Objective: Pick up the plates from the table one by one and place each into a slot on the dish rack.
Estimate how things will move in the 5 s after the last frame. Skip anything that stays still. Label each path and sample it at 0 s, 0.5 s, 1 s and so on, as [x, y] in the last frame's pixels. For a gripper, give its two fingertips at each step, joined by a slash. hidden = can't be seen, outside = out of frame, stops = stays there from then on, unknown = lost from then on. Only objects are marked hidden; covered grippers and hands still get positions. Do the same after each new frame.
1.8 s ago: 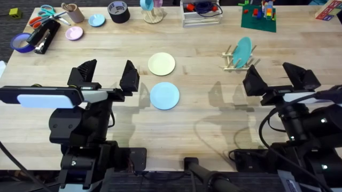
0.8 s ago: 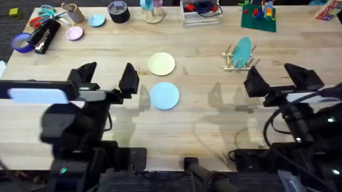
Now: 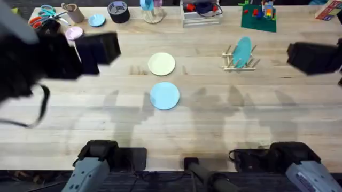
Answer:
robot's left gripper: [63, 35]/[107, 36] [69, 6]/[112, 4] [97, 11]/[100, 11] [106, 19]/[106, 19] [126, 26]/[126, 26] [146, 52]/[146, 52] [150, 59]/[150, 59] [152, 63]/[152, 63] [152, 63]/[152, 63] [152, 65]/[152, 65] [148, 56]/[148, 56]
robot's right gripper: [295, 45]/[341, 41] [279, 33]/[317, 30] [274, 30]/[310, 27] stops

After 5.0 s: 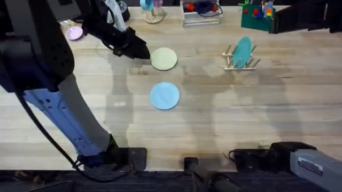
robot's left gripper: [148, 56]/[148, 56] [153, 51]/[153, 51] [153, 49]/[153, 49] [155, 56]/[155, 56] stops
robot's right gripper: [274, 29]/[310, 27] [274, 29]/[310, 27] [274, 29]/[310, 27] [274, 29]/[310, 27] [258, 28]/[287, 29] [200, 30]/[223, 32] [170, 38]/[191, 42] [166, 47]/[185, 54] [157, 51]/[177, 58] [166, 54]/[170, 55] [166, 53]/[166, 53]

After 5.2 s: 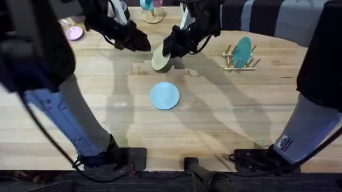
cream plate: [161, 57] [180, 46] [215, 29] [255, 23] [285, 26] [302, 29] [304, 28] [304, 28] [308, 27] [308, 28] [294, 31]
robot's left gripper: [149, 48]/[149, 48] [132, 37]/[132, 37] [113, 35]/[113, 35] [96, 36]/[96, 36] [86, 41]/[107, 44] [77, 40]/[116, 45] stops
robot's right gripper: [167, 55]/[167, 55] [182, 45]/[182, 45] [218, 28]/[218, 28] [264, 22]/[264, 22] [296, 22]/[296, 22] [313, 27]/[314, 27] [315, 27]/[315, 27] [315, 27]/[315, 27] [320, 26]/[320, 26] [320, 27]/[321, 27] [304, 30]/[304, 30]

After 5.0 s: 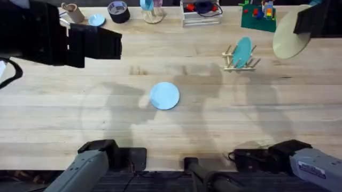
cream plate: [294, 31] [285, 28] [273, 33] [259, 44] [254, 49] [252, 51] [251, 52] stops
robot's right gripper: [304, 30]/[304, 30] [294, 25]/[294, 25] [280, 29]/[280, 29] [266, 36]/[266, 36] [261, 40]/[261, 40] [260, 41]/[260, 41] [258, 43]/[258, 43] [256, 44]/[260, 43] [256, 43]/[262, 42] [278, 34]/[292, 33] [284, 40]/[329, 39]

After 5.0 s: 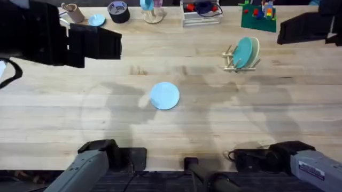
robot's left gripper: [77, 40]/[116, 45] [78, 41]/[115, 46] [97, 50]/[97, 50] [117, 56]/[117, 56] [136, 74]/[136, 74] [146, 86]/[146, 86] [148, 89]/[148, 89] [150, 88]/[151, 88] [153, 88]/[153, 88] [155, 88]/[155, 88] [157, 92]/[157, 92]
robot's right gripper: [284, 40]/[329, 39] [265, 42]/[298, 43] [262, 42]/[294, 43] stops

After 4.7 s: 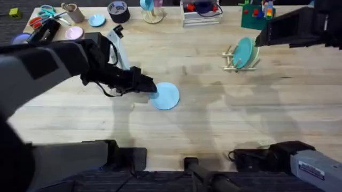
robot's right gripper: [260, 42]/[292, 43] [260, 42]/[292, 43] [260, 42]/[292, 43] [251, 43]/[282, 48] [204, 51]/[232, 53] [187, 65]/[211, 66] [176, 85]/[197, 87] [171, 87]/[189, 92] [164, 87]/[183, 91] stops

